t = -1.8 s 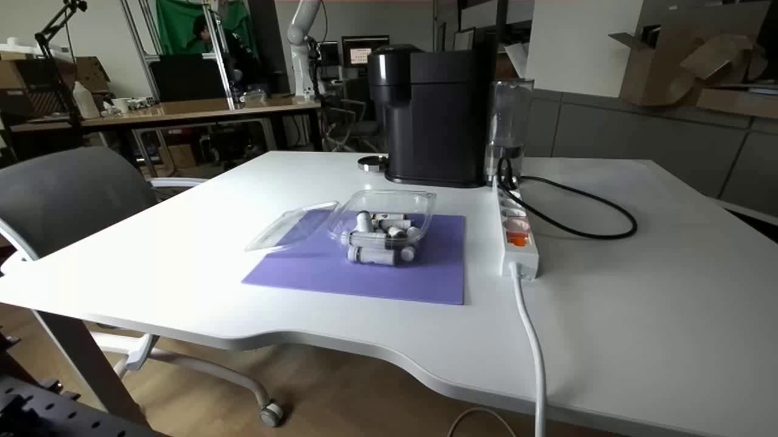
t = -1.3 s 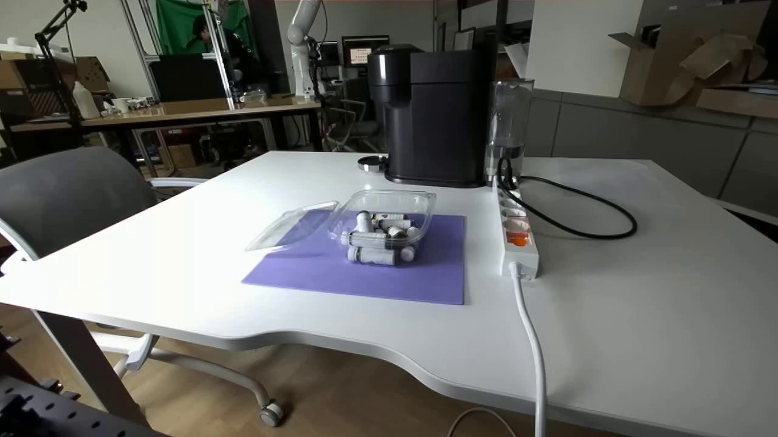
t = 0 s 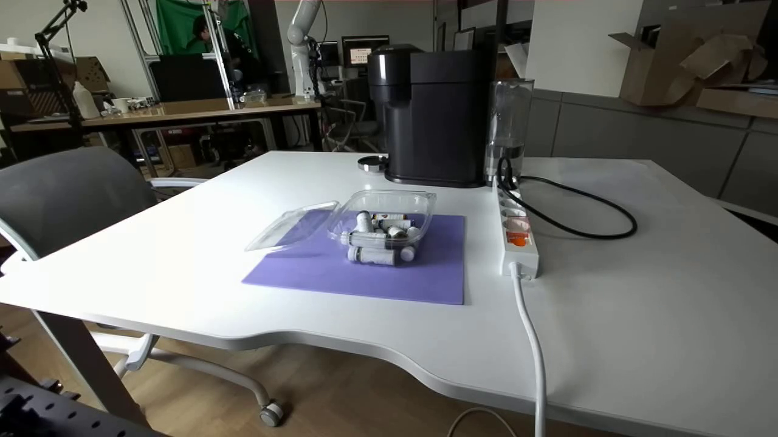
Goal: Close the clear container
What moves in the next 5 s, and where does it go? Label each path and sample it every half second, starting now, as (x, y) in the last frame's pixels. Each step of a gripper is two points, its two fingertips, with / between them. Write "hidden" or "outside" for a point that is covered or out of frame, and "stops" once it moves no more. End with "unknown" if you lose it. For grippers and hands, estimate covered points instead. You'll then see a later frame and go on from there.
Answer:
gripper: outside (352, 45)/(286, 71) (344, 57)/(281, 81) (321, 123)/(255, 145) (323, 181)/(261, 207) (332, 179)/(277, 208) (322, 180)/(289, 213) (317, 188)/(285, 221) (313, 188)/(283, 224) (307, 211)/(273, 247) (310, 225)/(280, 261)

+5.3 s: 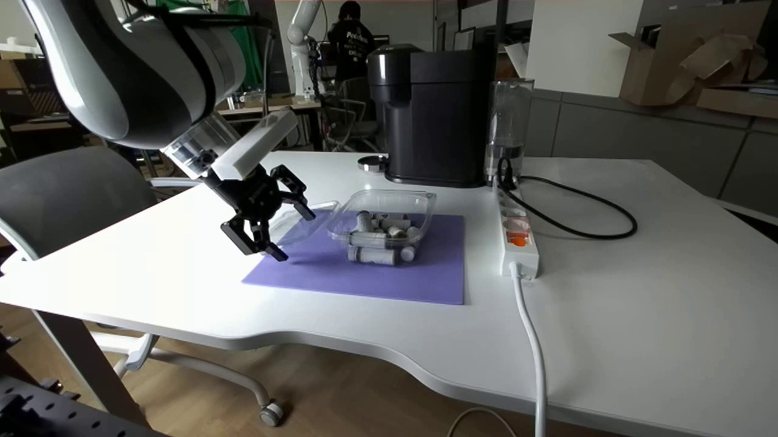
clear plastic container with hinged lid: (348, 227) (349, 227) (350, 226) (352, 225) (356, 220) (357, 216) (358, 213) (359, 205) (363, 198) (375, 199) (385, 221)
gripper: (309, 219)/(285, 257) (303, 212)/(285, 250) (302, 202)/(284, 243) (306, 191)/(286, 234) (312, 173)/(293, 217) (313, 159)/(298, 204) (313, 157)/(297, 203) (312, 123)/(303, 172) (317, 95)/(312, 149) (353, 103)/(340, 158) (397, 128)/(371, 179)

